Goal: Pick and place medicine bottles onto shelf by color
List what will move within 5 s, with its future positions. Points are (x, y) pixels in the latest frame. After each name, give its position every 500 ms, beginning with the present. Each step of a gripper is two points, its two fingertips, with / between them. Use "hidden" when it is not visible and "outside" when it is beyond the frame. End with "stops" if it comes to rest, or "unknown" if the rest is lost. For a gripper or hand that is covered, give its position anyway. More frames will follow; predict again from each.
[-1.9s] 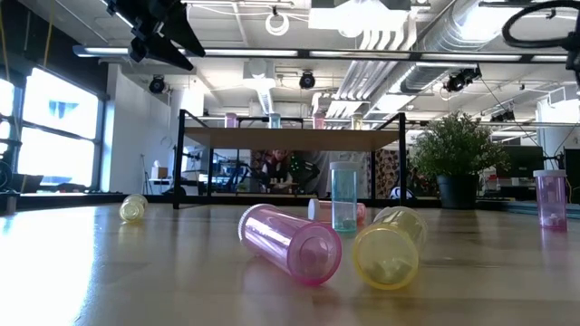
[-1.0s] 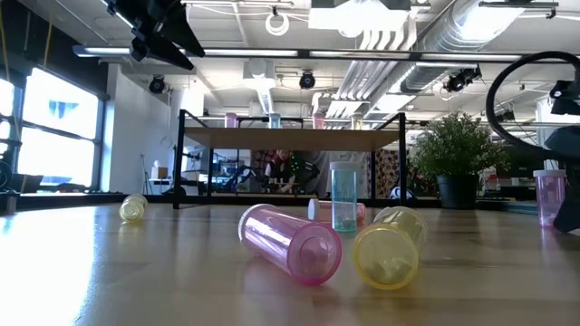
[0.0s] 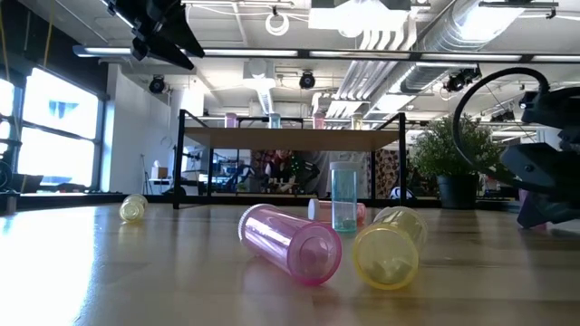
purple medicine bottle: (534, 198) (522, 186) (510, 173) (498, 160) (410, 77) (324, 16) (307, 5) (301, 2) (304, 23) (300, 33) (298, 33)
robot's left gripper: (194, 68)/(204, 57) (194, 67)/(203, 58) (194, 67)/(203, 58) (197, 66)/(204, 53) (201, 58)/(202, 37) (200, 47)/(197, 16) (228, 37)/outside (248, 14)/outside (271, 30)/outside (295, 32)/outside (303, 48)/(303, 1)
robot's right gripper: (520, 224)/(548, 220) (516, 220)/(542, 216) (521, 219)/(532, 217) (493, 181)/(505, 184) (408, 95)/(417, 103) (328, 24)/(334, 38) (314, 5)/(316, 20) outside/(304, 8) (316, 32)/(316, 46) (314, 46)/(314, 59) (311, 41)/(312, 56)

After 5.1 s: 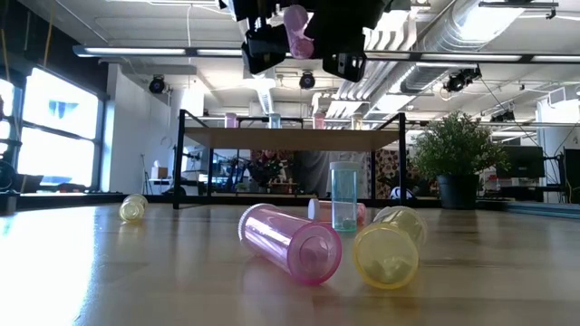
purple medicine bottle: (298, 33) (296, 32) (295, 31) (293, 32) (288, 39) (284, 46) (272, 61) (259, 72) (237, 73) (217, 88) (223, 102)
robot's left gripper: (303, 49)/(304, 3) (303, 37)/(303, 11) (303, 31)/(302, 10) (295, 39)/(294, 19) (294, 42)/(292, 22) (290, 56)/(289, 40) (279, 67)/(278, 54) (265, 70)/(265, 61) (237, 71)/(239, 66) (220, 77)/(224, 74) (225, 101)/(228, 99)
robot's right gripper: (312, 41)/(312, 55) (312, 41)/(312, 55) (312, 42)/(312, 56) (312, 42)/(312, 56) (311, 43)/(312, 58) (306, 43)/(314, 76) (309, 15)/(318, 47) outside/(330, 19) outside/(346, 18) (345, 28)/(357, 40) (352, 40)/(364, 50)

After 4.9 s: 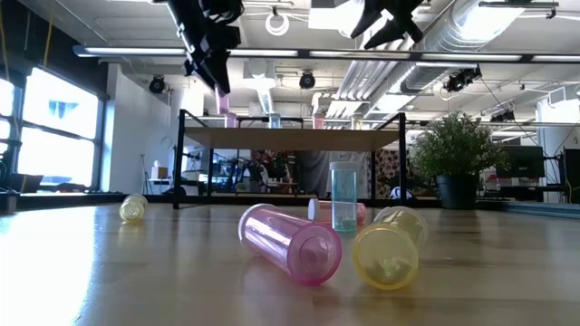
purple medicine bottle: (222, 99) (226, 113) (225, 117) stops
robot's left gripper: (223, 96)/(227, 93) (225, 109)/(229, 107) (224, 115)/(229, 113) (225, 116)/(229, 114) (224, 116)/(230, 114) (223, 115)/(231, 112) (223, 114)/(230, 111) (218, 91)/(225, 88) (219, 42)/(224, 30) (220, 37)/(222, 17) (221, 40)/(219, 15)
robot's right gripper: (352, 39)/(363, 49) (354, 43)/(365, 52) (354, 43)/(365, 52) (354, 43)/(365, 52) (354, 43)/(365, 52) (354, 43)/(365, 52) (354, 44)/(366, 54) (353, 42)/(363, 53) (343, 18)/(351, 37) (349, 18)/(354, 44) (359, 45)/(363, 72)

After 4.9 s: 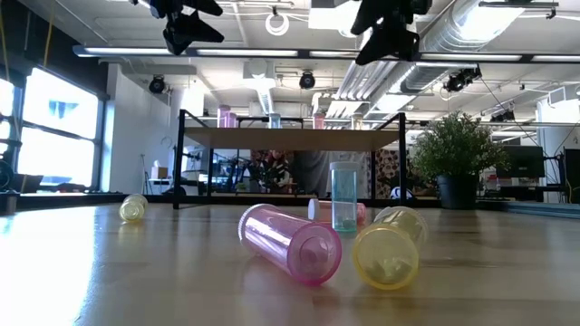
teal medicine bottle: (343, 197) (343, 197) (343, 197) (343, 197) (324, 174) (298, 117) (271, 53) (276, 66) (272, 84) (272, 99) (274, 114)
robot's left gripper: (223, 39)/(222, 15) (218, 38)/(214, 12) (215, 42)/(210, 16) (211, 46)/(206, 21) (210, 55)/(208, 35) (206, 57)/(209, 41) (204, 63)/(209, 49) (204, 70)/(210, 56) (204, 76)/(212, 63) stops
robot's right gripper: (356, 37)/(361, 65) (356, 104)/(356, 125) (342, 161)/(347, 170) (338, 181)/(343, 186) (325, 166)/(329, 171) (266, 91)/(271, 99) (268, 42)/(271, 47) (277, 58)/(280, 60) (272, 68)/(274, 70) (273, 107)/(274, 109) (272, 112)/(274, 114)

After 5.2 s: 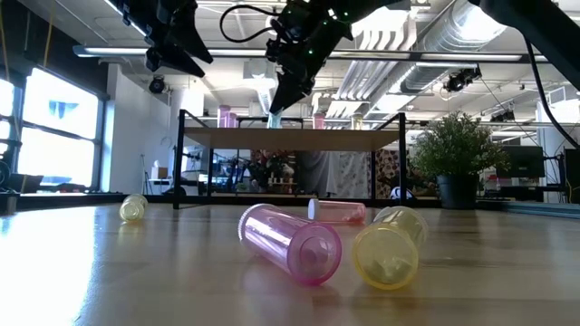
teal medicine bottle: (275, 120) (275, 120) (275, 120) (280, 122) (290, 124) stops
robot's right gripper: (272, 112)/(274, 114) (272, 113)/(274, 114) (272, 113)/(274, 114) (273, 114)/(275, 116) (276, 116)/(278, 117) (284, 86)/(287, 90) (298, 90)/(303, 96) (307, 96)/(315, 103) (300, 108)/(308, 114) (297, 116)/(305, 120) (300, 130)/(307, 133)

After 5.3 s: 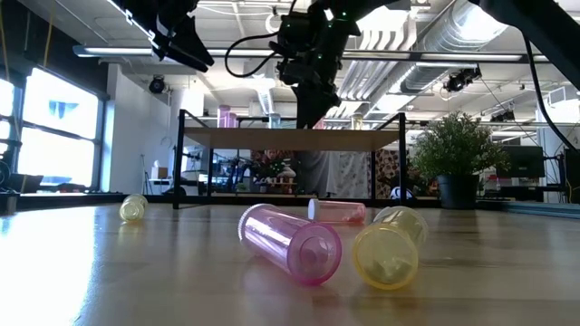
teal medicine bottle: (293, 126) (293, 126) (293, 126) (284, 102) (269, 66) (252, 34) (237, 9) (230, 3) stops
robot's left gripper: (207, 71)/(213, 65) (207, 71)/(213, 65) (207, 71)/(213, 65) (208, 72)/(212, 63) (206, 61)/(207, 36) (208, 24)/outside (212, 21)/outside (224, 11)/outside outside outside outside
robot's right gripper: (300, 130)/(305, 133) (300, 130)/(305, 133) (300, 130)/(304, 132) (295, 106)/(298, 109) (286, 65)/(286, 71) (282, 49)/(275, 50) (264, 24)/(255, 24) (258, 22)/(249, 20) stops

